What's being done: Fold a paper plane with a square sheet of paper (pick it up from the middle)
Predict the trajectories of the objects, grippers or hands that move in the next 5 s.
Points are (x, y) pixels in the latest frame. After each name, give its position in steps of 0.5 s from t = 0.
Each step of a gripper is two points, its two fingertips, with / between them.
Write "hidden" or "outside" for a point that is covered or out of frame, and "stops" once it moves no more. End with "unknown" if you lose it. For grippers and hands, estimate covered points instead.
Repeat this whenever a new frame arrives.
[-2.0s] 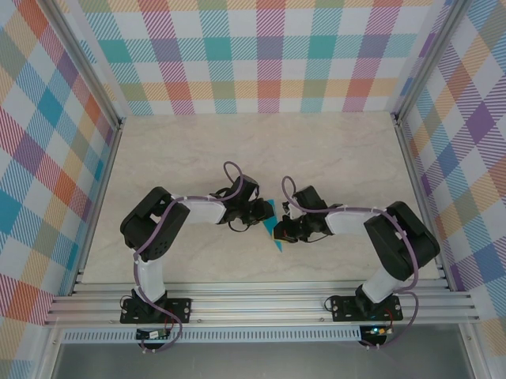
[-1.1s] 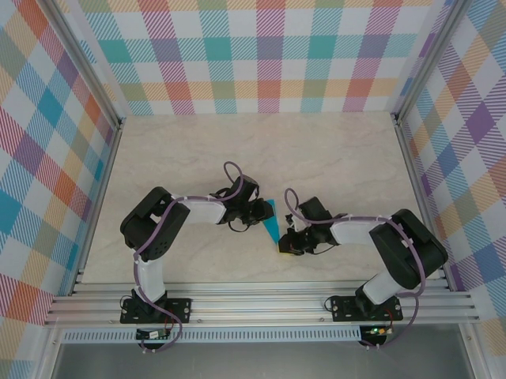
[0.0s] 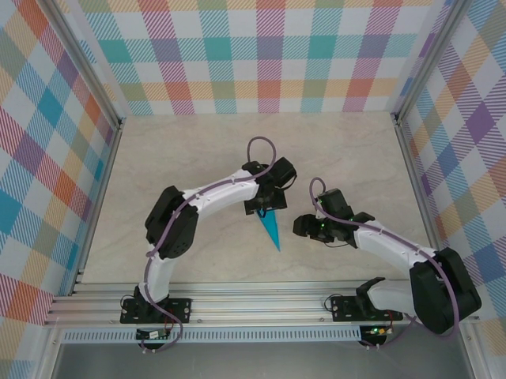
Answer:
blue folded paper plane: (268, 220) (268, 220) (268, 220) (266, 220) (266, 220) (266, 220) (266, 220) (266, 220) (266, 220) (267, 217) (279, 198)
robot's left gripper: (255, 209)/(277, 206) (254, 215)/(271, 213) (254, 216)/(267, 214) (253, 218)/(257, 217) (253, 218)/(256, 217) (253, 218)/(256, 217) (253, 218)/(256, 217) (253, 218)/(256, 218) (253, 218)/(256, 218) (253, 216)/(258, 215) (239, 205)/(247, 202)
robot's right gripper: (295, 228)/(308, 232) (291, 229)/(304, 232) (287, 231)/(299, 234) (275, 225)/(286, 229) (268, 224)/(278, 227) (266, 224)/(276, 227) (266, 224)/(276, 227) (267, 227)/(274, 229) (265, 228)/(270, 229) (269, 229)/(270, 229) (282, 207)/(283, 207)

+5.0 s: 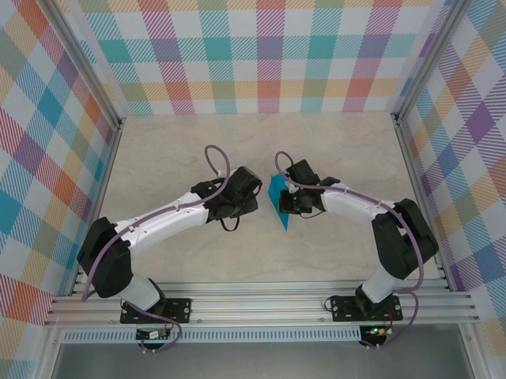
robot's left gripper: (241, 204)/(250, 201) (229, 208)/(237, 204) (228, 208)/(237, 204) (228, 207)/(236, 204) (227, 208)/(236, 204) (227, 207)/(235, 204) (226, 206)/(234, 202) (213, 202)/(228, 197) (176, 201)/(206, 191) (160, 206)/(190, 197) (148, 199)/(177, 191)
robot's right gripper: (282, 207)/(282, 208) (280, 213)/(283, 213) (278, 214)/(283, 214) (273, 213)/(282, 213) (273, 212)/(283, 212) (273, 211)/(283, 212) (270, 208)/(286, 208) (290, 183)/(314, 184) (347, 193)/(377, 198) (336, 186)/(363, 188) (333, 184)/(358, 184)

